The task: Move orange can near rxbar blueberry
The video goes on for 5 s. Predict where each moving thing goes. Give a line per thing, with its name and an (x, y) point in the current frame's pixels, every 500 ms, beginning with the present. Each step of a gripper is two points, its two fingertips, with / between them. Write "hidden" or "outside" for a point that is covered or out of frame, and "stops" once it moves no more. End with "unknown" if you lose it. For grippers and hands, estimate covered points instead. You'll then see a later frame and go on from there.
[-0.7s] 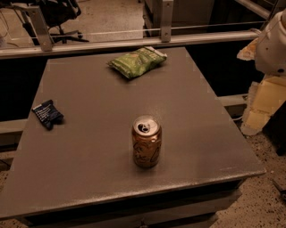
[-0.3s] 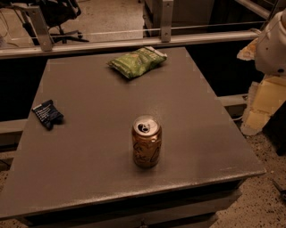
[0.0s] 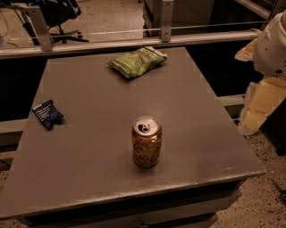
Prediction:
orange can: (147, 142) (147, 142) (147, 142) (147, 142) (146, 138) (145, 133) (147, 124) (142, 117) (120, 117) (106, 117) (107, 118)
robot gripper: (244, 132)/(236, 57) (216, 145)/(213, 77) (188, 156)/(188, 91) (160, 166)/(162, 101) (142, 161)/(147, 106) (129, 149)/(136, 109) (127, 134)/(138, 102) (123, 123)/(136, 94) (101, 121)/(113, 95) (88, 121)/(99, 96) (89, 121)/(100, 96)

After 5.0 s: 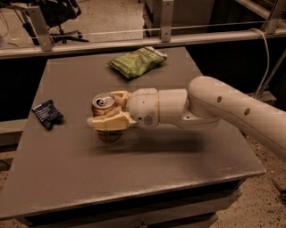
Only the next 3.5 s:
orange can: (107, 118) (84, 97) (75, 90) (76, 90) (77, 95) (76, 98) stops
robot gripper: (89, 121)/(100, 96) (65, 100)/(77, 75) (57, 93)/(69, 69) (58, 93)/(70, 71) (58, 97)/(70, 75) (57, 103)/(70, 80) (63, 111)/(79, 74) (69, 118)/(89, 67)

